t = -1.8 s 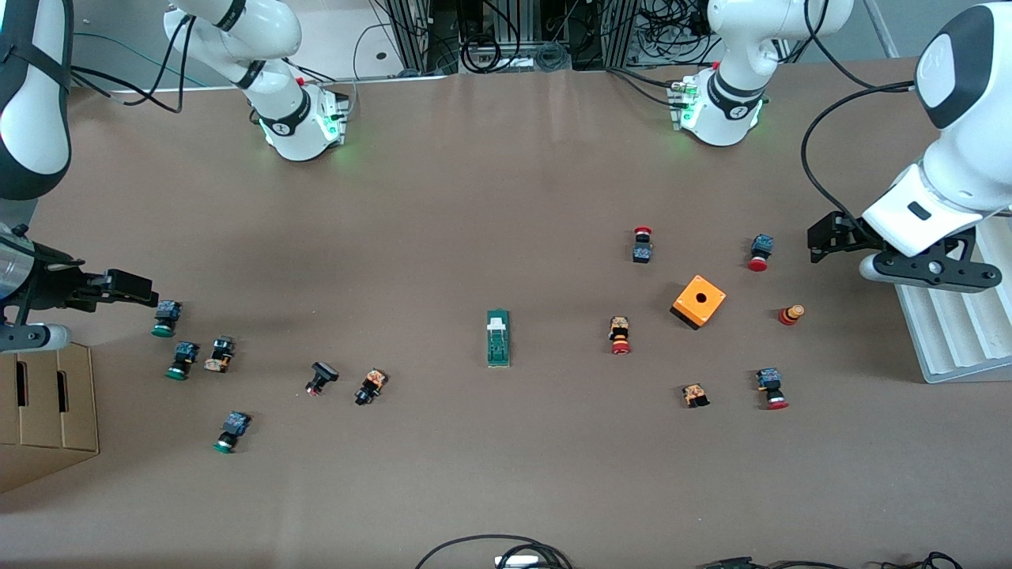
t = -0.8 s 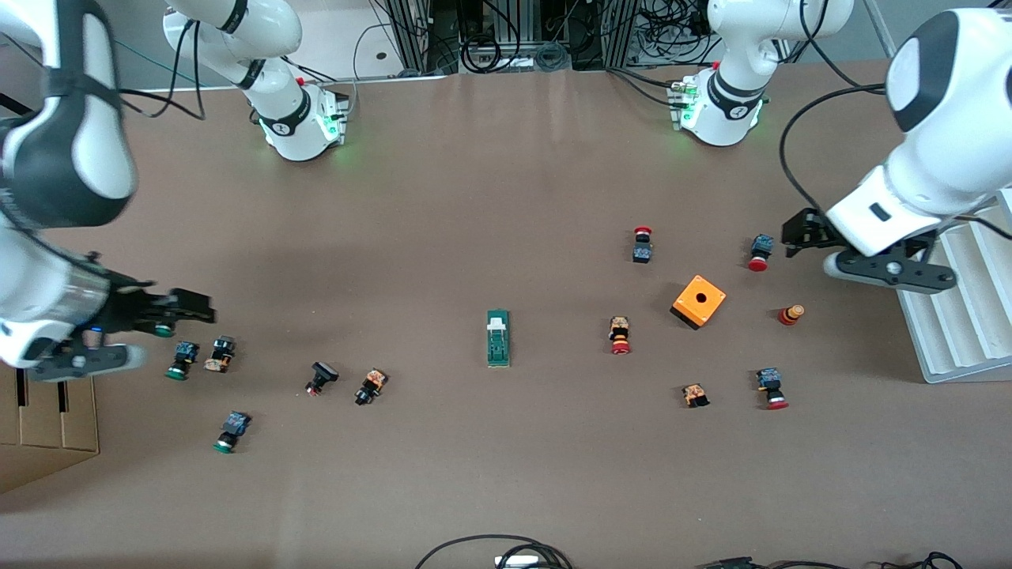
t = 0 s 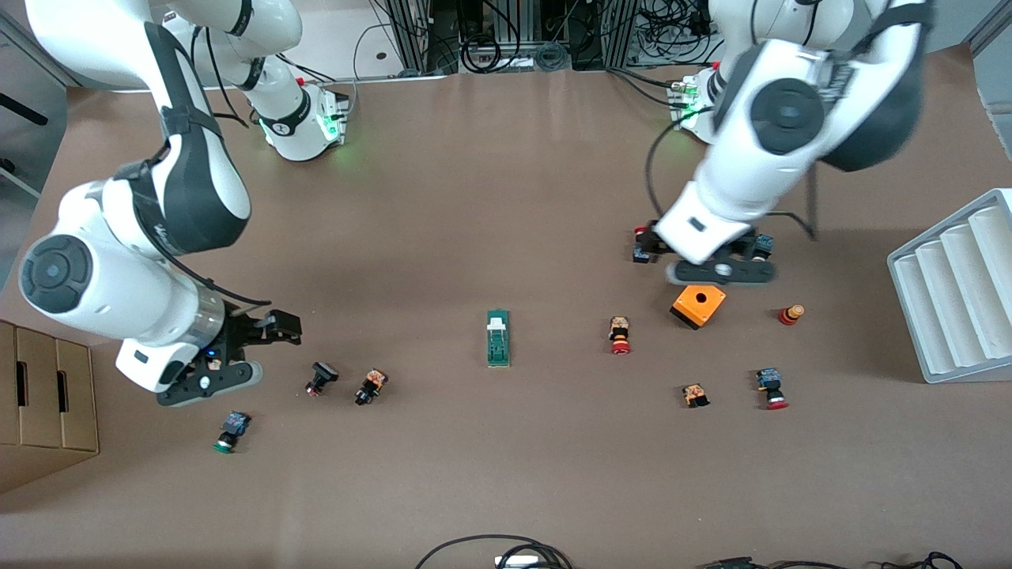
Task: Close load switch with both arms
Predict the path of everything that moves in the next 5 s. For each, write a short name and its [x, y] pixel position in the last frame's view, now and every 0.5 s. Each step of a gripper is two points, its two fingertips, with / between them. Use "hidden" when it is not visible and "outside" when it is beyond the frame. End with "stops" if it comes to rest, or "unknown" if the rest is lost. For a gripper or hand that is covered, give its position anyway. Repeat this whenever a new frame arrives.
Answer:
robot's left gripper: [653, 258]/[710, 259] [578, 255]/[630, 250] [526, 261]/[575, 254] [496, 284]/[542, 278] [482, 301]/[525, 297] [474, 315]/[516, 314] [474, 314]/[513, 311] [473, 319]/[513, 316] [482, 327]/[517, 325] [484, 329]/[511, 328] [485, 330]/[510, 329]
robot's right gripper: [245, 357]/[297, 341] [265, 374]/[316, 358] [287, 385]/[335, 361] [306, 406]/[348, 371] [341, 407]/[378, 367] [343, 411]/[381, 371] [355, 408]/[391, 367] [363, 403]/[397, 363] [375, 395]/[406, 354] [400, 380]/[427, 339] [412, 373]/[437, 332]

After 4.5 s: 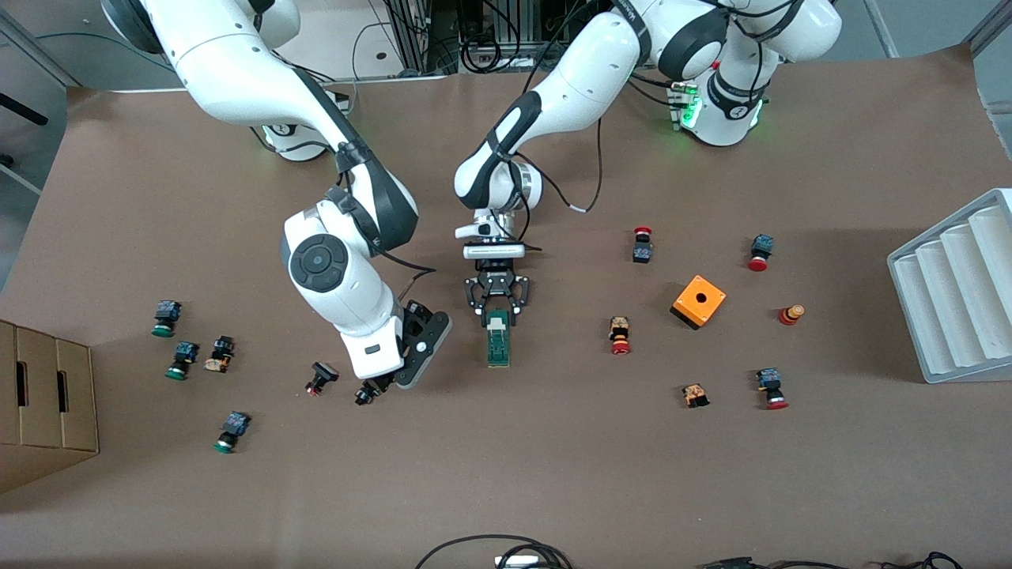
robot's right gripper: [399, 380]/[425, 339] [411, 373]/[435, 333] [431, 359]/[453, 319] [445, 352]/[463, 313] [454, 361]/[472, 323] [460, 364]/[478, 328] [472, 356]/[488, 319] [481, 348]/[496, 312] stops

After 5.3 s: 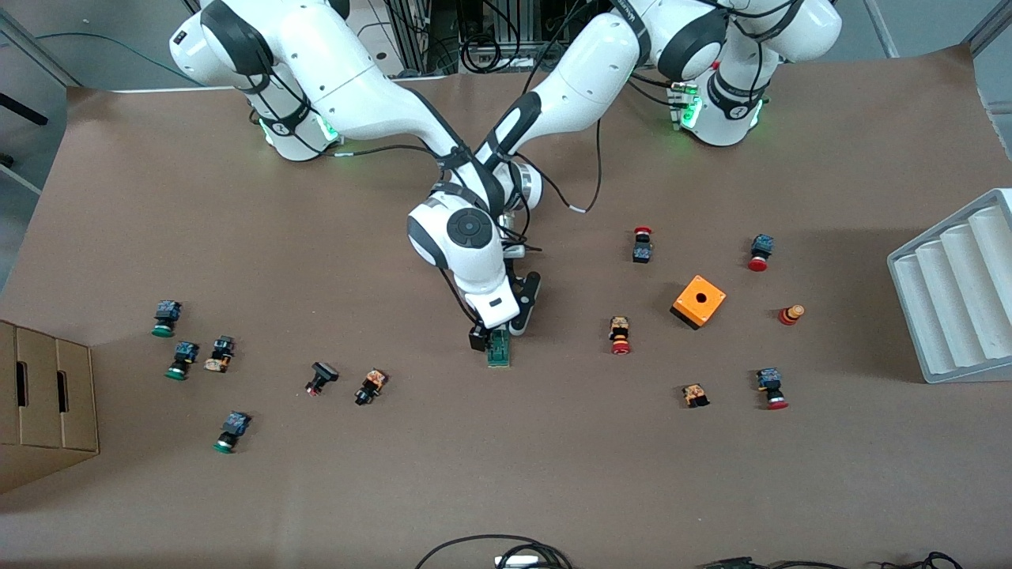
robot's right gripper: [486, 345]/[499, 310] [489, 345]/[500, 314] [490, 344]/[500, 317] [491, 344]/[500, 318] [491, 344]/[500, 319] [492, 343]/[500, 320] [492, 344]/[500, 320] [492, 346]/[500, 322] [492, 348]/[501, 325] [489, 353]/[498, 330] [488, 356]/[498, 332]

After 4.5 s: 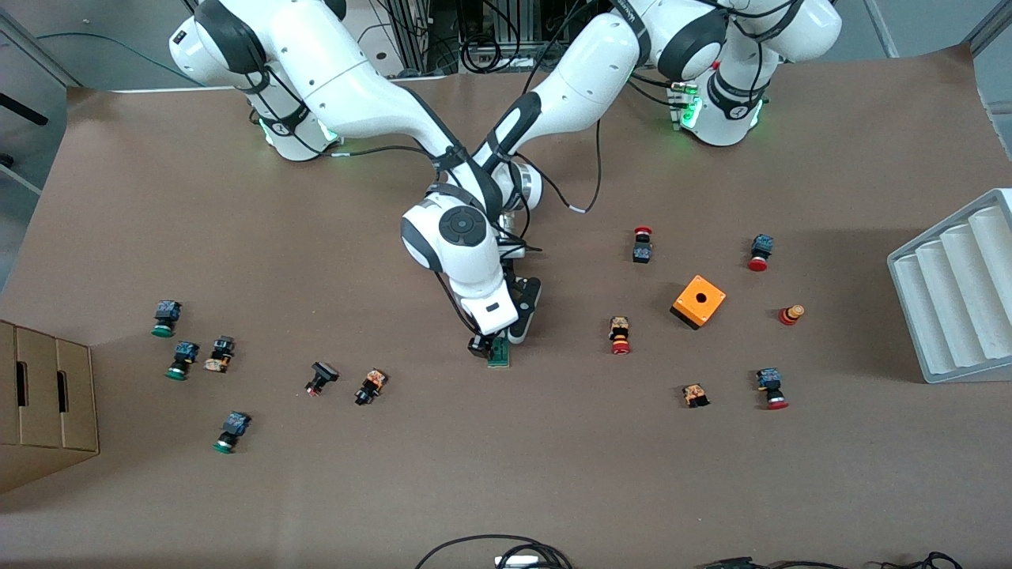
robot's right gripper: [489, 354]/[498, 330] [488, 356]/[498, 332] [488, 357]/[498, 333] [489, 358]/[498, 335] [488, 360]/[498, 337] [487, 364]/[497, 341] [488, 366]/[498, 342] [490, 368]/[500, 345] [488, 375]/[497, 352] stops

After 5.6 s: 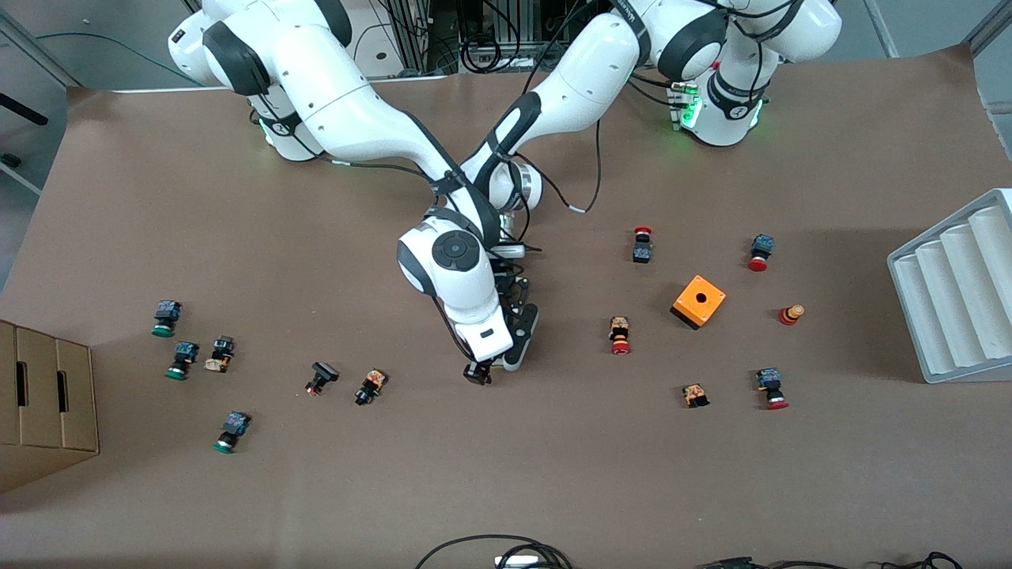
robot's right gripper: [487, 380]/[496, 357] [487, 381]/[496, 358] [488, 382]/[497, 358] [488, 382]/[497, 358] [488, 382]/[497, 359] [488, 382]/[498, 359] [488, 390]/[505, 353] [485, 386]/[503, 347] [436, 394]/[464, 352] [390, 404]/[431, 367] [334, 394]/[387, 366]

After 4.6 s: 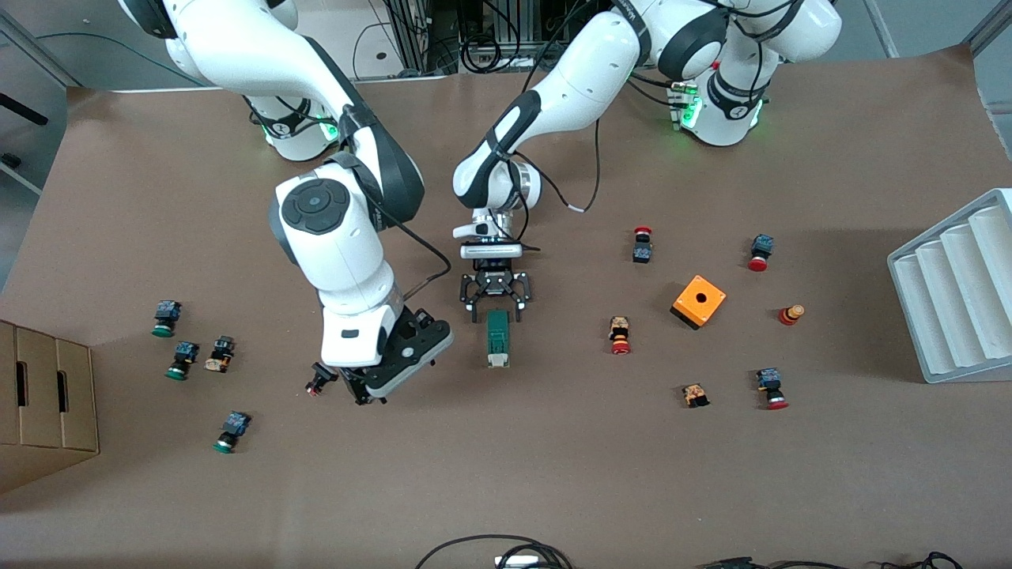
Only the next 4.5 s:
robot's left gripper: [476, 325]/[515, 324] [473, 321]/[513, 316] [476, 307]/[514, 303] [487, 294]/[525, 295] [514, 297]/[558, 306] [579, 307]/[633, 320] [661, 306]/[720, 318] [752, 289]/[816, 295] [813, 272]/[877, 272] [805, 262]/[868, 263]
robot's right gripper: [384, 399]/[428, 364] [315, 395]/[369, 369] [243, 402]/[299, 383] [170, 386]/[226, 375] [132, 372]/[189, 364] [119, 355]/[177, 347] [112, 337]/[174, 326] [102, 336]/[165, 325] [79, 324]/[140, 316] [80, 313]/[139, 309]

